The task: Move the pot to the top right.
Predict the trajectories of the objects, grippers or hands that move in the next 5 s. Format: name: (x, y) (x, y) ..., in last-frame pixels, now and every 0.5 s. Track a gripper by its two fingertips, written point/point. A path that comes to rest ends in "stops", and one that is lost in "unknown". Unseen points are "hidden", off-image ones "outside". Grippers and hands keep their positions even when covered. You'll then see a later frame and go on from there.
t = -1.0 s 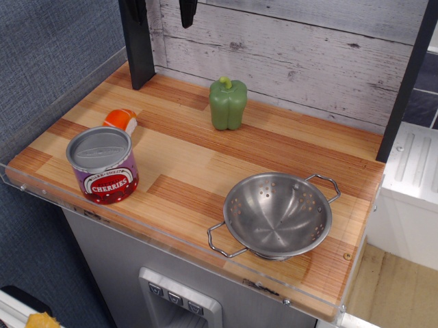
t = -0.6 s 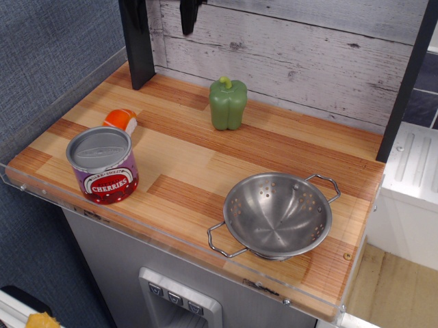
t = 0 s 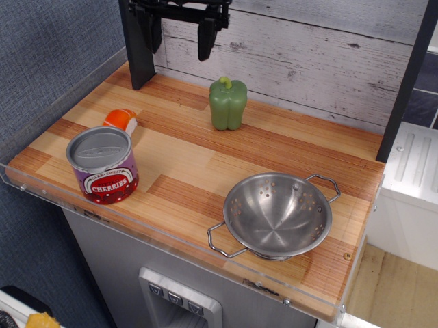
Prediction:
steel colander pot: (276, 216) (276, 216) (276, 216) (276, 216) (276, 215) (275, 214) (280, 210) (284, 201) (286, 176) (305, 157) (313, 148)
black robot gripper: (153, 53)/(203, 60) (191, 95)/(240, 112) (203, 130)/(243, 154) (211, 151)/(242, 180) (226, 173)/(247, 200) (242, 188)/(251, 200) (246, 186)/(253, 194) (244, 180)/(252, 187) (241, 165)/(250, 170) (258, 158)/(268, 159) (268, 156)/(279, 154)

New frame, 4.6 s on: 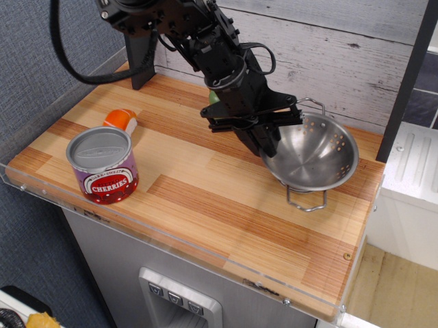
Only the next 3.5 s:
steel colander pot: (309, 153) (315, 147) (321, 140) (321, 136) stops
black robot gripper: (261, 156)/(272, 156) (270, 156)/(281, 153) (278, 155)/(289, 150) (270, 151)/(298, 144) (257, 140)/(305, 135) (250, 121)/(304, 124) (217, 106)/(274, 117) (184, 104)/(245, 118)

